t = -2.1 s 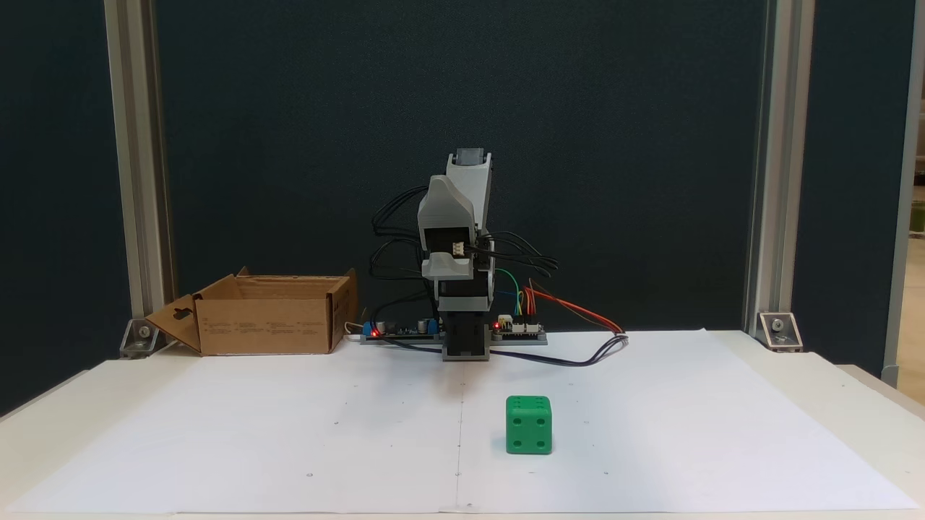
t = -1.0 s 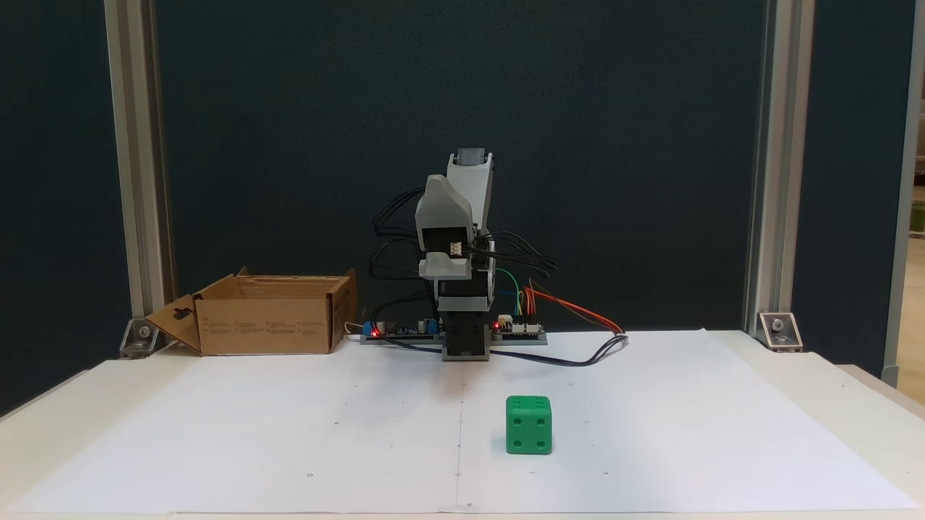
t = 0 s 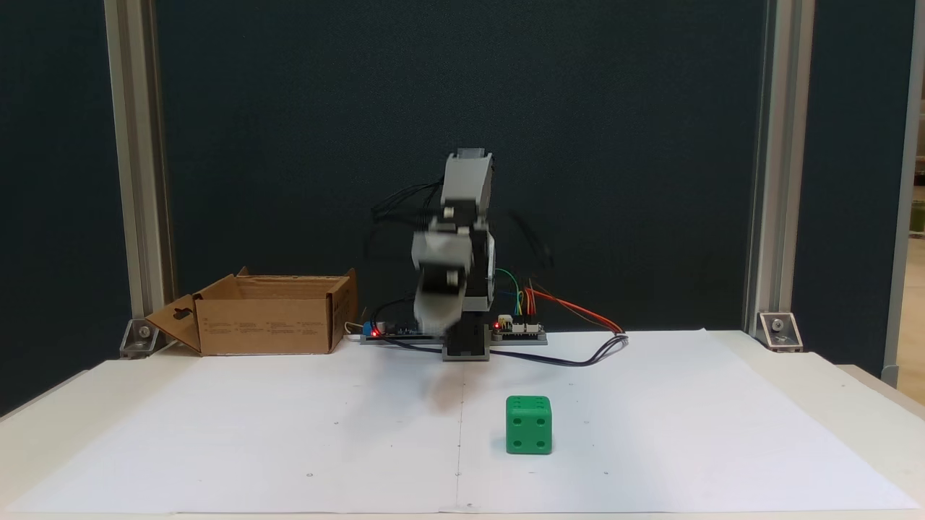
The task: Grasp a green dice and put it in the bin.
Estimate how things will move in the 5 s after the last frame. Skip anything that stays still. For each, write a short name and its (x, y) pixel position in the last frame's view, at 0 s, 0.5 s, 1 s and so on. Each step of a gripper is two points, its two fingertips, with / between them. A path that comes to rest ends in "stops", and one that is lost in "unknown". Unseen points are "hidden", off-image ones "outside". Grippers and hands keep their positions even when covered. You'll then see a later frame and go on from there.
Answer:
gripper: (441, 254)/(439, 312) (478, 170)/(487, 227) (477, 272)/(487, 274) (489, 280)/(502, 276) (504, 335)/(515, 317) (524, 348)/(526, 326) (518, 361)/(522, 338) (522, 373)/(526, 352) (528, 393)/(530, 366) (524, 418)/(527, 386) (524, 441)/(527, 405)

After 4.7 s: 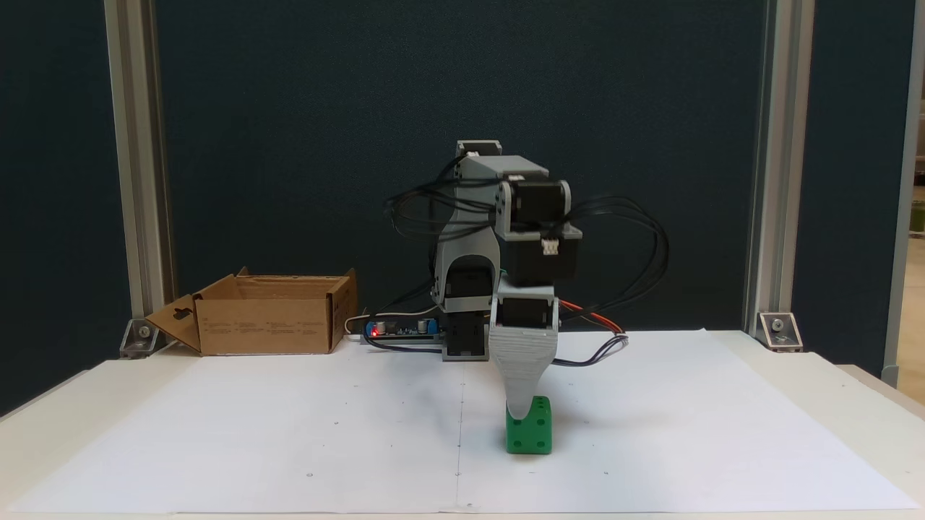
green dice: (529, 425) (529, 425) (529, 425) (529, 425) (528, 370) (527, 278) (407, 220) (292, 220) (274, 249) (285, 284) hidden
gripper: (527, 432)/(529, 399) (523, 443)/(528, 407) (523, 458)/(528, 420) (524, 471)/(529, 435) (527, 464)/(530, 446) (534, 341)/(537, 334) (381, 256)/(403, 260) (241, 209)/(266, 219) (267, 271)/(288, 275) (266, 295)/(288, 296) (222, 255)/(264, 270)

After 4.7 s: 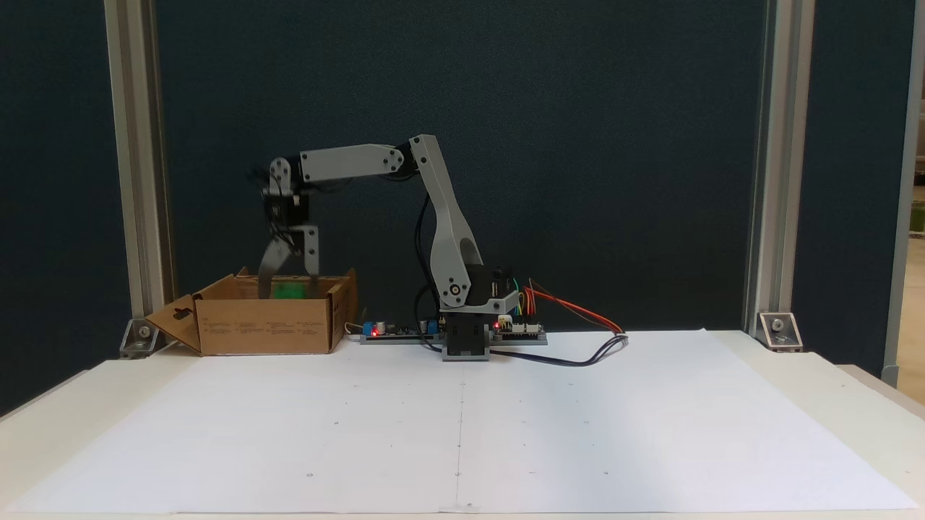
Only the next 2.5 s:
gripper: (262, 301)/(292, 302) (182, 165)/(223, 202) (346, 122)/(371, 180) (430, 321)/(443, 353) (449, 301)/(457, 349) (451, 242)/(457, 302)

